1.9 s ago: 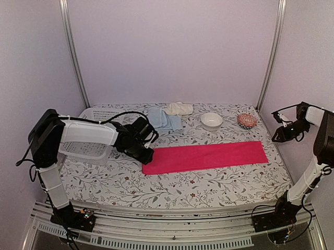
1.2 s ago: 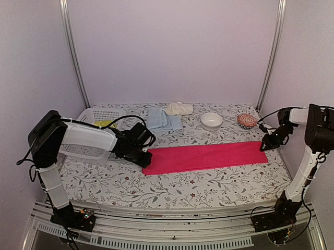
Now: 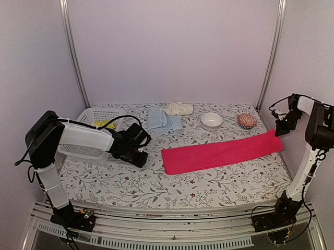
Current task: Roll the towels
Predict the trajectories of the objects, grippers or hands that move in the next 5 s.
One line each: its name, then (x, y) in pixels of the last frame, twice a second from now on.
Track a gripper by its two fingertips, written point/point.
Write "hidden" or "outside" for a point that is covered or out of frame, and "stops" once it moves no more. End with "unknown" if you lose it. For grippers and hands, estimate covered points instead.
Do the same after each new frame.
pink towel: (223, 154) (218, 154) (210, 156) (205, 156) (201, 156) (199, 156) (198, 157) (196, 157) stops
robot's left gripper: (139, 160)/(145, 163) (148, 154)/(154, 156) (149, 157)/(154, 160) (153, 161)/(158, 163) (160, 163)/(165, 164) (161, 163)/(165, 164) (161, 163)/(166, 164) (161, 163)/(166, 164) (161, 163)/(166, 164) (153, 155)/(158, 156) (154, 162)/(161, 161)
robot's right gripper: (276, 135)/(276, 135) (259, 136)/(259, 136) (231, 141)/(231, 141) (204, 144)/(204, 144) (184, 147)/(185, 147) (176, 153)/(176, 153) (173, 154)/(173, 154) (169, 154)/(169, 154) (167, 155)/(168, 155) (178, 141)/(181, 140) (214, 118)/(223, 113)

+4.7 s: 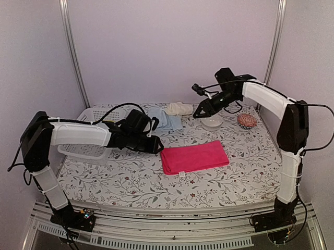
pink towel: (194, 157) (194, 157) (194, 157) (194, 157) (194, 158) (189, 167) (186, 171) (188, 167) (193, 161) stops
robot's left gripper: (157, 148)/(163, 149) (157, 165)/(164, 163) (163, 169)/(169, 168) (169, 169)/(169, 169) (155, 171)/(155, 171) (161, 165)/(161, 165) (161, 176)/(161, 176) (158, 167)/(158, 167) (163, 144)/(168, 146) (160, 136)/(172, 153) (173, 164)/(179, 178)
robot's right gripper: (193, 117)/(197, 116) (212, 136)/(218, 133) (212, 137)/(217, 134) (212, 139)/(216, 137) (212, 146)/(216, 143) (211, 163)/(214, 159) (213, 171)/(215, 168) (213, 169)/(215, 166) (215, 163)/(215, 157) (213, 143)/(217, 125) (206, 175)/(204, 164)

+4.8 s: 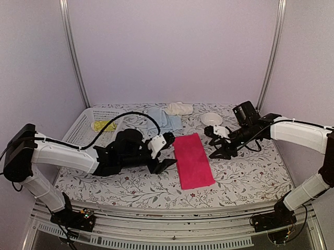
robot's left gripper: (169, 148)/(177, 161) (173, 166)/(180, 178) (172, 167)/(179, 179) (179, 178)/(183, 190) (190, 177)/(194, 189) (194, 183)/(195, 185) (193, 184)/(193, 184) (194, 177)/(194, 178) (193, 177)/(193, 177) (192, 177)/(192, 177) (173, 179)/(176, 182)
robot's right gripper: (210, 156)/(210, 144) (203, 186)/(201, 176) (199, 183)/(199, 181) (198, 184)/(197, 184) (199, 186)/(199, 185) (200, 186)/(199, 185) (201, 185)/(200, 184) (217, 170)/(215, 165) (203, 178)/(202, 170) (202, 185)/(200, 177) (198, 188)/(197, 186)

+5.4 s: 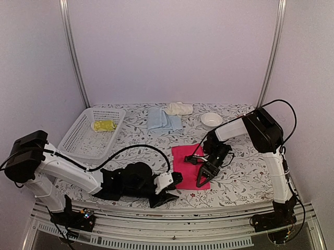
robot's left gripper: (175, 188)/(178, 197) (196, 181)/(197, 190) (194, 180)/(195, 188) (193, 181)/(195, 188) (194, 183)/(194, 186) (194, 180)/(195, 181) (193, 178)/(194, 178) (190, 178)/(191, 179) (160, 178)/(164, 184) (180, 177)/(183, 188) (188, 179)/(189, 187)
robot's right gripper: (198, 187)/(198, 187) (198, 187)/(198, 187) (198, 187)/(198, 187) (198, 187)/(198, 187) (200, 183)/(199, 183) (215, 169)/(214, 165) (201, 184)/(200, 175) (196, 182)/(195, 178) (194, 186)/(194, 185) (194, 181)/(194, 181) (194, 181)/(194, 181)

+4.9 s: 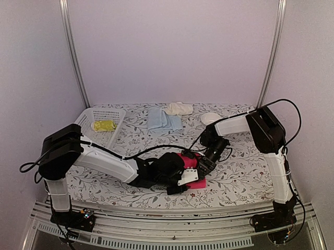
pink towel: (186, 171) (188, 171) (190, 170) (189, 170) (186, 169) (182, 172) (179, 178) (180, 178) (180, 177) (184, 176) (186, 175)
robot's left gripper: (188, 178)/(189, 188) (189, 181)/(189, 185) (193, 179)/(193, 181) (191, 179)/(192, 179) (188, 177)/(189, 178) (170, 175)/(174, 178) (163, 180)/(169, 188) (178, 181)/(181, 193) (181, 182)/(182, 186) (183, 181)/(184, 184) (187, 177)/(188, 178)
robot's right gripper: (194, 181)/(194, 181) (203, 168)/(202, 167) (216, 174)/(215, 167) (201, 184)/(200, 172) (195, 180)/(194, 176) (191, 186)/(189, 183) (189, 187)/(188, 186) (188, 187)/(188, 186) (190, 186)/(190, 185) (210, 163)/(209, 161) (206, 179)/(204, 170)

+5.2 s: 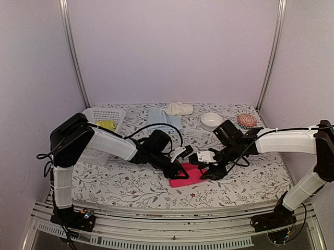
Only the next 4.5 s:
pink towel: (187, 175) (186, 177) (182, 180) (179, 183) (179, 183) (181, 181) (183, 180) (185, 179) stops
robot's left gripper: (186, 177)/(186, 178) (184, 177)/(185, 178) (168, 174)/(173, 178) (157, 179)/(162, 189) (179, 177)/(180, 191) (179, 181)/(180, 188) (181, 182)/(182, 188) (184, 179)/(185, 183) (185, 179)/(186, 181) (186, 181)/(187, 182)
robot's right gripper: (201, 178)/(199, 168) (195, 182)/(193, 173) (188, 184)/(187, 180) (188, 185)/(187, 184) (188, 185)/(188, 184) (189, 184)/(188, 184) (211, 157)/(211, 155) (212, 163)/(211, 156) (203, 184)/(201, 174) (198, 173)/(196, 161)

